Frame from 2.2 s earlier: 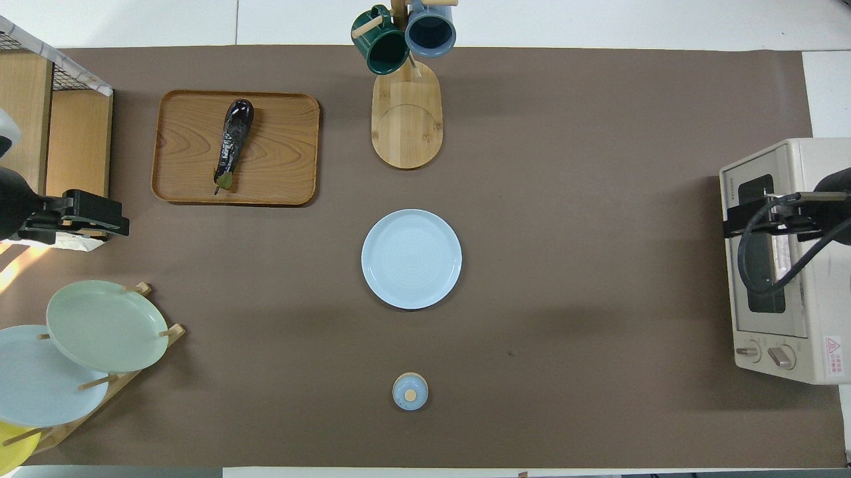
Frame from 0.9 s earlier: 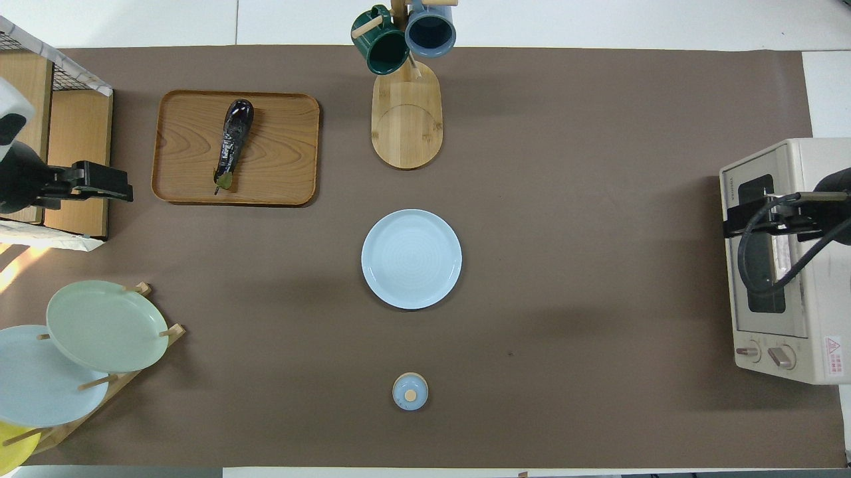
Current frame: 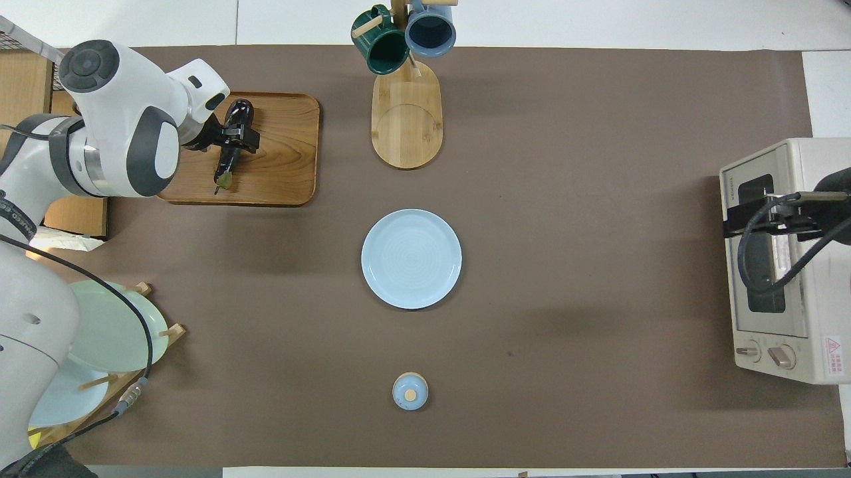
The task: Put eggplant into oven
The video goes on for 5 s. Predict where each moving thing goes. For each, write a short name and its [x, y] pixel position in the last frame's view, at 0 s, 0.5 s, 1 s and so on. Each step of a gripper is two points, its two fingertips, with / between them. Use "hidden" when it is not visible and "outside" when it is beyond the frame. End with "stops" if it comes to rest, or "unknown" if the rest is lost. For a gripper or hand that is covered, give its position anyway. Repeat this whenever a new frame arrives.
dark purple eggplant: [234, 143] [234, 143] [234, 143] [233, 137] [251, 140] [352, 207] [420, 270] stops
robot's left gripper: [250, 145]/[205, 145] [251, 147]/[207, 145] [248, 151]/[215, 148] [238, 150]/[224, 149] [236, 142]/[221, 143] [380, 210]/[363, 211] [432, 276]/[416, 276] [425, 276]/[409, 277] [412, 256]/[368, 257] [312, 191]/[258, 197] [158, 175]/[94, 180]
robot's right gripper: [800, 232]/[730, 229] [800, 232]/[730, 229] [800, 232]/[730, 229] [800, 232]/[730, 229] [800, 232]/[730, 229] [800, 232]/[730, 229] [800, 232]/[730, 229] [800, 232]/[730, 229] [800, 232]/[730, 229] [800, 232]/[730, 230] [810, 222]/[759, 226]

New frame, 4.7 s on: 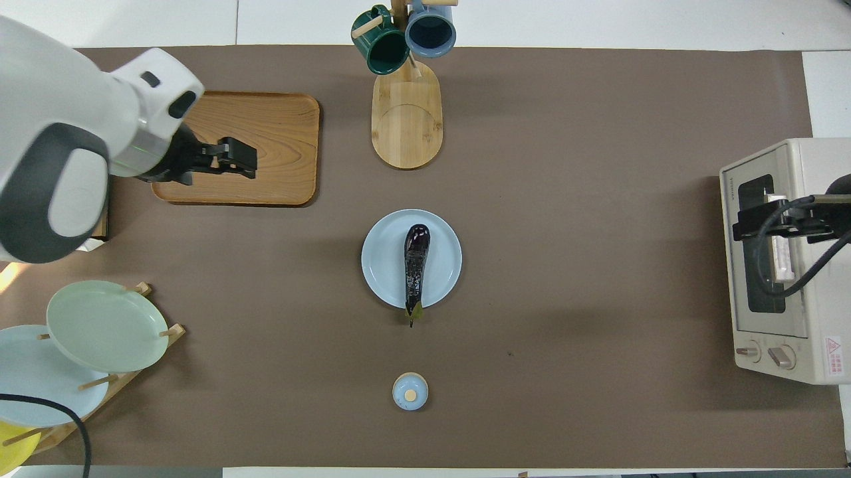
oven door with glass window: [763, 242] [763, 242] [763, 242] [762, 242] [739, 244] [698, 247] [692, 250] stops
robot's left gripper: [253, 170]/[195, 177] [139, 194]/[71, 199] [140, 233]/[71, 237] [127, 224]/[56, 227] [127, 227]/[58, 230] [127, 225]/[58, 227] [122, 222]/[53, 224] stops
robot's right gripper: [809, 234]/[739, 231] [808, 220]/[776, 224] [787, 228]/[787, 229] [778, 231]/[778, 231] [711, 231]/[711, 232] [650, 230]/[650, 230] [641, 233]/[640, 233] [625, 241]/[623, 241] [534, 234]/[502, 242] [385, 261]/[332, 270] [373, 253]/[337, 259]

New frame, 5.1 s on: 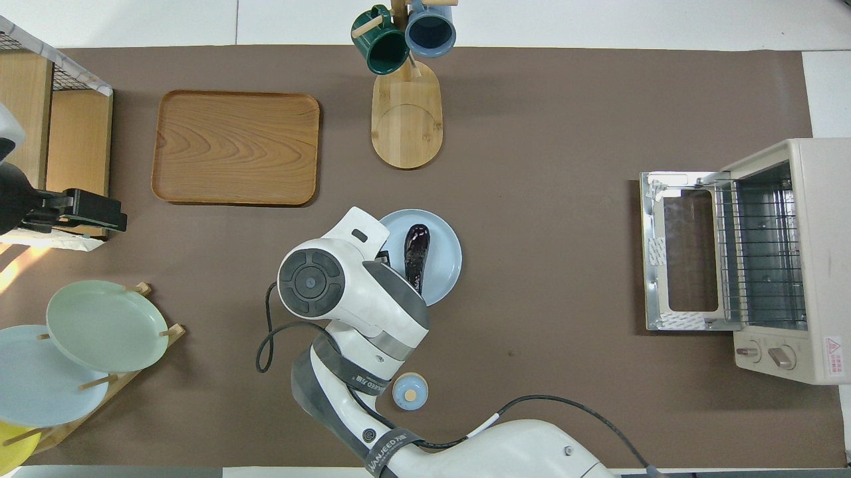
dark purple eggplant: [416, 270] [412, 271] [456, 264] [523, 238] hidden hidden hidden hidden hidden hidden [747, 244]
light blue plate: [412, 259] [409, 261] [442, 260] [528, 239] [645, 240] hidden [756, 242] [757, 239] [755, 239] hidden [755, 242]
robot's right gripper: [370, 259]/[335, 265] [371, 274]/[348, 279] [397, 269]/[397, 270] [489, 243]/[488, 243] [603, 254]/[602, 254] [690, 255]/[689, 256] [712, 260]/[711, 260] [723, 260]/[722, 261] [730, 256]/[714, 265] [632, 259]/[631, 259] [602, 257]/[602, 257]

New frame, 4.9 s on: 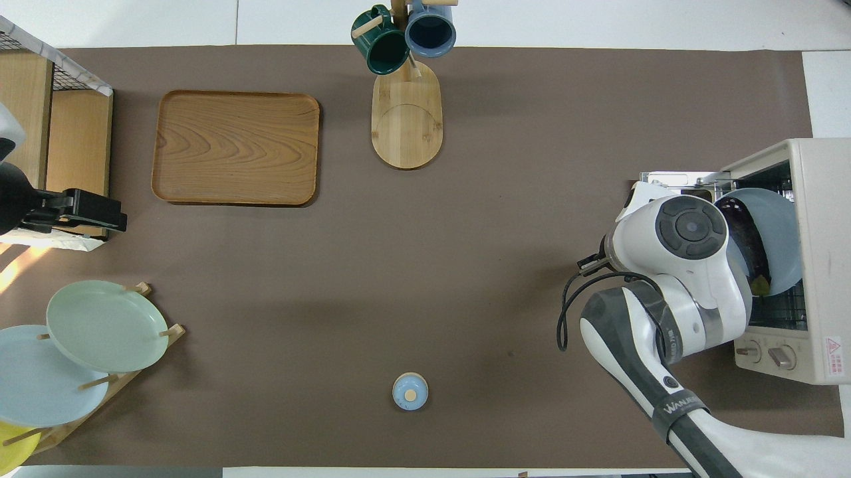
oven door with glass window: [689, 251] [689, 251] [689, 251] [697, 249] [723, 244] [761, 242] stops
robot's right gripper: [603, 256]/[602, 256] [625, 252]/[625, 253] [634, 252]/[634, 253] [648, 242]/[647, 242] [709, 220]/[708, 221] [782, 217]/[782, 217] [779, 218]/[777, 219] [764, 213]/[740, 223] [822, 207]/[751, 225] [821, 216]/[751, 231] [832, 220]/[760, 225]

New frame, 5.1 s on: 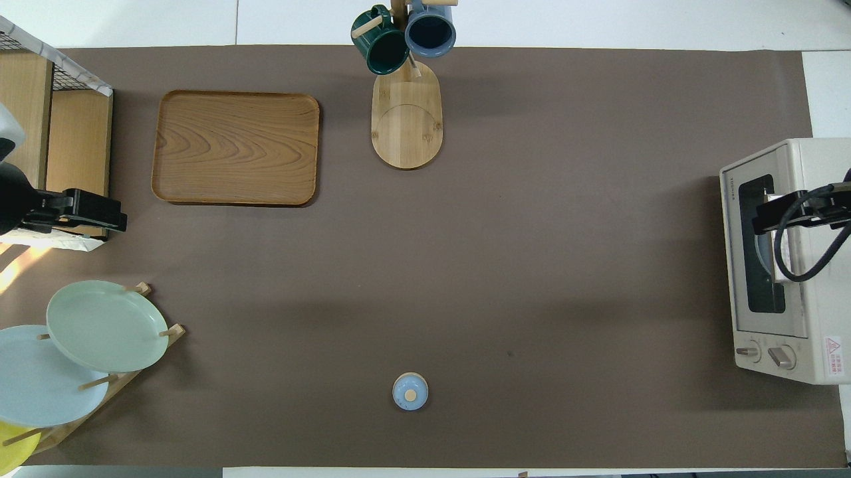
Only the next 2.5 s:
robot's right gripper: [833, 220]/[761, 225] [821, 215]/[749, 223] [822, 215]/[749, 223] [824, 215]/[752, 223] [835, 213]/[761, 214] [837, 202]/[762, 203]

